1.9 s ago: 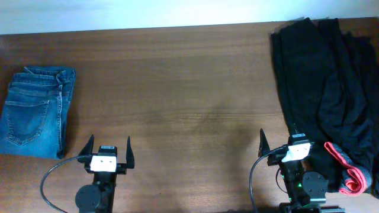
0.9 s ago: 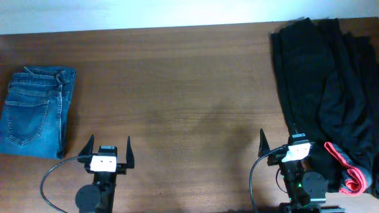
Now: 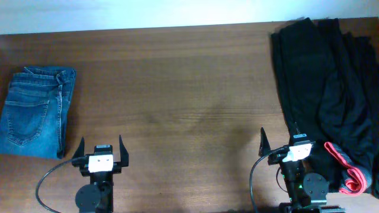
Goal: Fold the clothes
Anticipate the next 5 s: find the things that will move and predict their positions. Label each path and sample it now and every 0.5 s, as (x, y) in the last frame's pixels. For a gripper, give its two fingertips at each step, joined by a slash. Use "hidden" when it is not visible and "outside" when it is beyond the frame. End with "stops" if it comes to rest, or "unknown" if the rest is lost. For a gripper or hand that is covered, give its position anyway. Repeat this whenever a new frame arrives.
black leggings with red-trimmed waistband: (343, 114) (343, 114) (343, 114) (343, 114) (343, 114) (327, 90) (273, 79) (258, 81) (258, 81) (258, 81) (204, 86)
robot's left gripper: (84, 138)/(119, 136) (84, 138)/(117, 134) (76, 130)/(112, 125) (81, 114)/(116, 111) (87, 114)/(120, 110) (87, 111)/(119, 107) (86, 110)/(119, 106) (110, 106)/(127, 106) (174, 107)/(193, 108) (196, 113)/(196, 113) (118, 98)/(126, 94)
robot's right gripper: (263, 129)/(294, 123) (264, 129)/(295, 124) (271, 123)/(303, 122) (314, 129)/(342, 150) (356, 168)/(369, 200) (366, 124)/(367, 126) (222, 99)/(238, 91) (268, 92)/(290, 91) (279, 95)/(304, 97) stops

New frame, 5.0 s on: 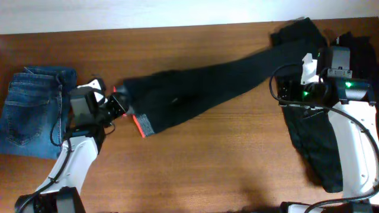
black leggings with red-trimmed waistband: (204, 86) (204, 86) (204, 86) (198, 87) (199, 87) (203, 86) (202, 87) (201, 88) (158, 102) stops
robot's left gripper: (118, 98)/(126, 94) (118, 114)/(129, 107) (129, 97)/(130, 97) (99, 88)/(110, 80) (126, 109)/(133, 104) (147, 116)/(161, 110) (147, 124)/(162, 117) (153, 127)/(153, 127) (95, 133)/(95, 133) (100, 132)/(100, 132) (100, 132)/(100, 132)
robot's right gripper: (279, 95)/(304, 97) (278, 95)/(303, 97) (278, 95)/(303, 97) (278, 93)/(304, 95) (278, 80)/(306, 83) (269, 92)/(294, 94) (269, 92)/(294, 94) (269, 93)/(294, 95) (269, 91)/(295, 93) (260, 92)/(284, 94) (258, 96)/(261, 96)

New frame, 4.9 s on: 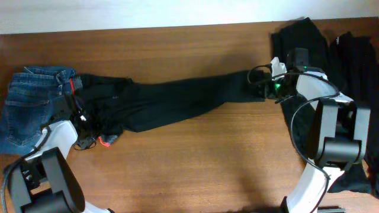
black leggings with red-trimmed waistband: (158, 102) (158, 103) (169, 99) (169, 99) (167, 99) (166, 100) (169, 106) (172, 114) (175, 122) stops
robot's left gripper: (100, 132)/(100, 132) (100, 132)/(100, 132) (101, 132)/(101, 132) (101, 132)/(101, 132) (101, 132)/(101, 132) (101, 133)/(101, 132) (103, 139)/(104, 139) (100, 150)/(101, 150) (92, 148)/(94, 146) (90, 148)/(96, 144) (90, 148)/(96, 143)
robot's right gripper: (255, 93)/(267, 94) (255, 103)/(255, 103) (271, 48)/(282, 51) (263, 78)/(281, 82) (263, 88)/(281, 92) (272, 93)/(273, 93) (297, 93)/(297, 93) (311, 113)/(319, 116) (280, 77)/(298, 80) (254, 80)/(270, 82) (255, 79)/(266, 81)

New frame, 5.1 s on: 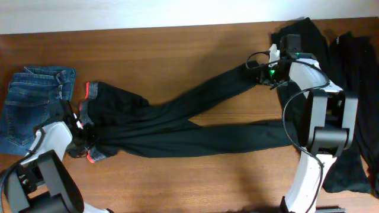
black leggings with red-trimmed waistband: (175, 122) (176, 122) (179, 121) (182, 120) (184, 120) (184, 119) (187, 117) (190, 115) stops
robot's left gripper: (90, 148)/(96, 143) (89, 147)/(96, 142) (89, 147)/(96, 142) (89, 147)/(96, 142) (88, 148)/(98, 140) (87, 148)/(99, 139) (88, 150)/(102, 139) (91, 153)/(107, 140) (94, 152)/(110, 138) (99, 150)/(114, 136) (99, 150)/(114, 136)
robot's right gripper: (255, 79)/(266, 81) (259, 83)/(259, 83) (285, 89)/(289, 90) (289, 91)/(296, 93) (272, 80)/(280, 80) (251, 85)/(259, 83) (252, 82)/(260, 82) (266, 76)/(277, 77) (201, 73)/(214, 61) (148, 96)/(151, 70) (149, 93)/(150, 85)

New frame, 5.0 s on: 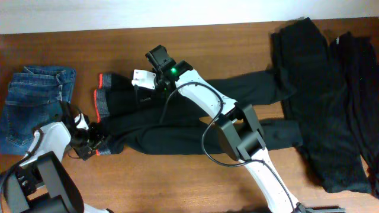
black leggings with red-trimmed waistband: (192, 115) (192, 105) (192, 103) (192, 104) (189, 108) (187, 112) stops
robot's left gripper: (99, 150)/(114, 136) (100, 153)/(116, 139) (97, 140)/(113, 126) (96, 126)/(111, 113) (114, 118)/(116, 117) (101, 147)/(101, 147) (94, 150)/(94, 150) stops
robot's right gripper: (149, 95)/(150, 83) (163, 62)/(163, 62) (164, 77)/(176, 57) (199, 61)/(219, 45) (214, 69)/(236, 56) (234, 84)/(258, 76) (244, 77)/(269, 73) (276, 75)/(301, 78) (272, 94)/(289, 97) (282, 87)/(282, 87) (282, 67)/(298, 69)

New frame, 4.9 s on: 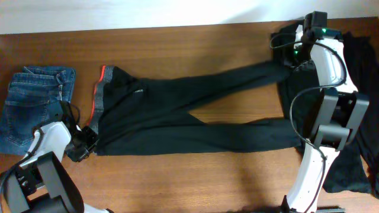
black leggings with red-trimmed waistband: (185, 112) (184, 112) (184, 112) (184, 112) (184, 112) (186, 105) (182, 100) (173, 99) stops
robot's left gripper: (93, 150)/(93, 150) (91, 149)/(92, 149) (90, 148)/(91, 148) (90, 148)/(90, 148) (90, 148)/(90, 148) (88, 145)/(88, 145) (68, 124)/(68, 124) (59, 97)/(60, 97) (69, 89)/(70, 89) (71, 94)/(71, 93) (72, 96)/(72, 95)
robot's right gripper: (284, 65)/(295, 66) (286, 97)/(303, 101) (300, 103)/(326, 110) (275, 125)/(297, 131) (282, 131)/(287, 132) (290, 117)/(290, 117) (299, 95)/(299, 95) (301, 71)/(304, 72) (284, 67)/(287, 67) (267, 94)/(271, 95) (267, 85)/(275, 87)

